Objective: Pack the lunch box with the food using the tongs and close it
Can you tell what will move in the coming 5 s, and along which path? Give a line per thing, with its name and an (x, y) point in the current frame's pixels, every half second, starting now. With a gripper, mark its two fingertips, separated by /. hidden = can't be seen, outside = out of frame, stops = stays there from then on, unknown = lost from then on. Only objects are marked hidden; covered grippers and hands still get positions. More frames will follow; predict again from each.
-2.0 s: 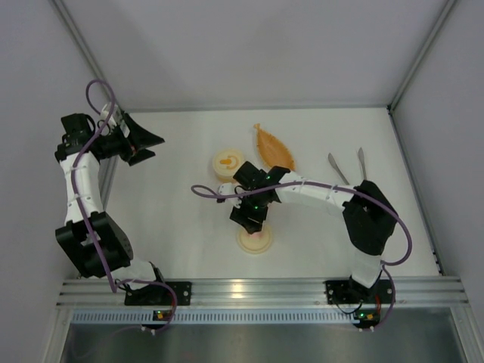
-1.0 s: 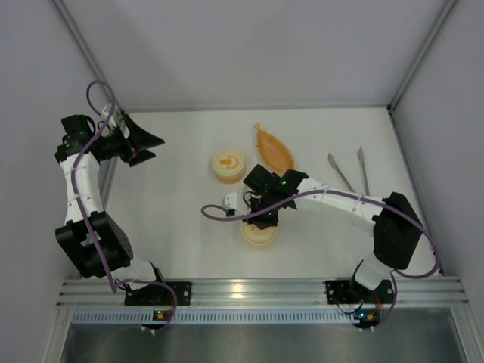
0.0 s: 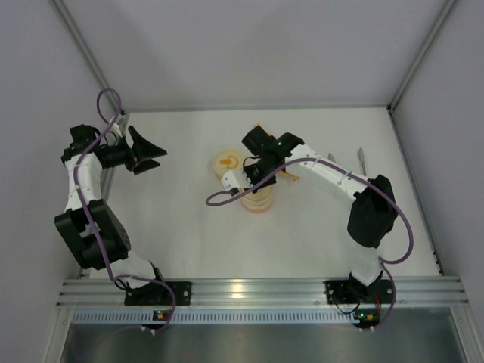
cream lid with pink handle: (257, 194) (257, 194) (257, 194) (257, 195) (257, 195) (258, 194) (261, 198) (263, 202) (265, 202) (270, 201) (273, 202)
round pink lunch box: (257, 197) (257, 197) (257, 197) (257, 197) (257, 197) (258, 196) (261, 200) (263, 204) (265, 205) (270, 204) (273, 204)
robot's right gripper: (257, 185)/(257, 185) (260, 187)/(259, 186) (259, 188)/(259, 187) (258, 189)/(258, 189) (257, 190)/(257, 189) (258, 190)/(258, 189) (261, 197)/(262, 196) (255, 202)/(261, 199) (249, 207)/(264, 198) (254, 210)/(271, 197) (257, 211)/(274, 198)

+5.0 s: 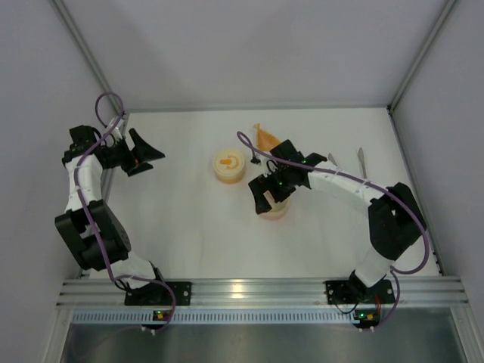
round yellow lunch box with orange-handled lid: (229, 166) (229, 166) (229, 166) (229, 166) (229, 166) (229, 166) (229, 166) (230, 166) (230, 168) (237, 190) (237, 204)
robot's left gripper: (153, 165)/(164, 155) (153, 165)/(164, 155) (153, 166)/(164, 155) (154, 166)/(165, 155) (174, 165)/(190, 159) (203, 144)/(222, 148) (213, 143)/(230, 148) (220, 149)/(233, 152) (228, 152)/(235, 153) (229, 174)/(232, 175) (224, 196)/(228, 198)
robot's right gripper: (257, 211)/(274, 198) (266, 201)/(280, 193) (269, 198)/(270, 197) (266, 205)/(266, 205) (265, 207)/(266, 207) (264, 178)/(270, 173) (276, 180)/(285, 175) (274, 184)/(282, 180) (274, 184)/(281, 181) stops

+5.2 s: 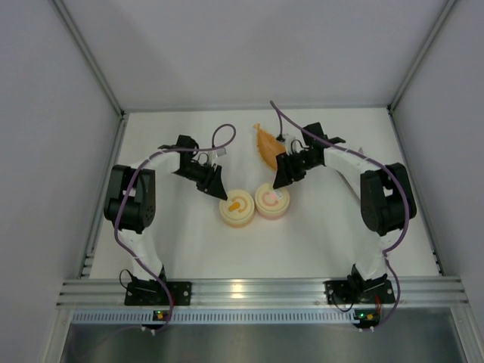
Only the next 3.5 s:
cream lid with pink handle: (272, 198) (271, 207) (272, 219) (272, 227) (272, 230) (273, 232) stops
round pink lunch box: (272, 201) (271, 210) (272, 222) (272, 229) (272, 233) stops
round yellow lunch box with orange-handled lid: (237, 208) (236, 212) (233, 222) (233, 231) (235, 235) stops
robot's left gripper: (224, 196)/(228, 198) (226, 196)/(230, 198) (227, 206)/(231, 210) (225, 213)/(228, 218) (230, 219)/(233, 224) (228, 217)/(233, 224) (223, 183)/(232, 196) (175, 161)/(192, 162)
robot's right gripper: (274, 187)/(280, 184) (272, 195)/(277, 193) (273, 207)/(276, 206) (274, 213)/(277, 211) (273, 217)/(276, 214) (274, 220)/(280, 215) (267, 184)/(276, 173) (311, 162)/(332, 156)

